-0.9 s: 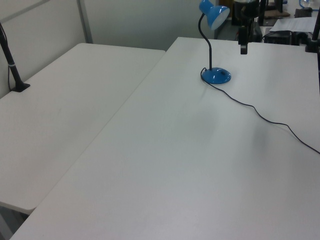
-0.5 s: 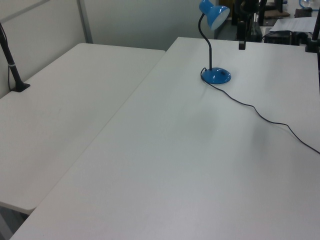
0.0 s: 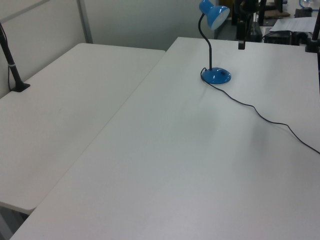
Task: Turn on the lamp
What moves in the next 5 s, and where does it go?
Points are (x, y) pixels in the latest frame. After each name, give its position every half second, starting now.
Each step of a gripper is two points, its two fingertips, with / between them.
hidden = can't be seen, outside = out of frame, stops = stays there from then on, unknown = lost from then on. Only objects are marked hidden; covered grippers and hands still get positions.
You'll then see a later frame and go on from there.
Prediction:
gripper: (247, 38)/(242, 49) (245, 40)/(241, 47) (241, 45)/(241, 45) (237, 44)/(237, 44) (237, 50)/(237, 50) (233, 62)/(233, 62) (225, 64)/(225, 64) (224, 67)/(224, 67) (223, 68)/(223, 68) (223, 71)/(223, 71) (223, 71)/(223, 72)

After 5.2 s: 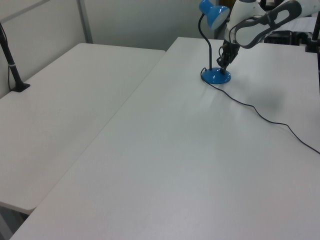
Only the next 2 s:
gripper: (223, 71)/(223, 71) (221, 70)/(221, 71) (228, 64)/(227, 64) (235, 58)/(235, 58) (243, 44)/(243, 44)

